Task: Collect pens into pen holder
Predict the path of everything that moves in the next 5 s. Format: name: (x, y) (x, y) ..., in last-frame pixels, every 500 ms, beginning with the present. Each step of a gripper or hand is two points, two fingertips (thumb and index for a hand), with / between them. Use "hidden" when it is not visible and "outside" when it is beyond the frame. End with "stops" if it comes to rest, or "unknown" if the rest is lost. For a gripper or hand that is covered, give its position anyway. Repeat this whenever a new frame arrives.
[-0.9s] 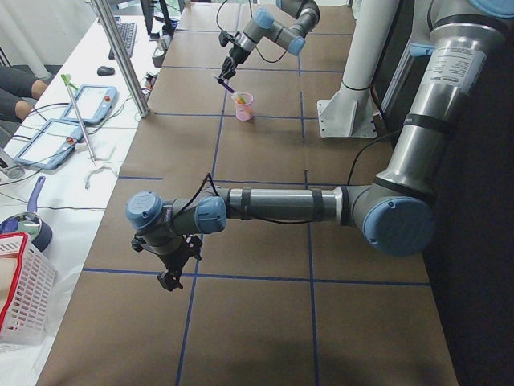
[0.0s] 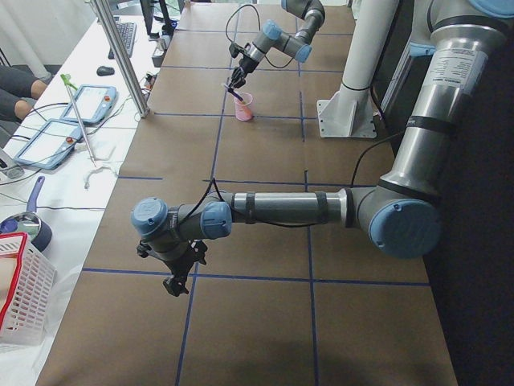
purple marker pen: (234, 92) (236, 94) (238, 95) (239, 98) (240, 102) (241, 106) stops
hand on the left: outside outside outside outside outside (49, 72)/(53, 78) (51, 74)/(55, 80) (53, 76)/(57, 83) (58, 74)/(63, 84) (63, 71)/(68, 85) (67, 69)/(73, 85)
robot's left gripper: (187, 290)/(204, 264) (211, 298)/(226, 271) (219, 298)/(234, 272) (220, 298)/(234, 272) (220, 298)/(234, 271) (220, 297)/(234, 271) (224, 299)/(238, 271) (236, 301)/(248, 273) stops
robot's right gripper: (228, 92)/(228, 91) (232, 95)/(232, 93) (234, 95)/(233, 93) (237, 92)/(235, 84) (234, 66)/(232, 58) (227, 37)/(226, 29) (232, 15)/(229, 7) (247, 4)/outside (264, 3)/outside stops

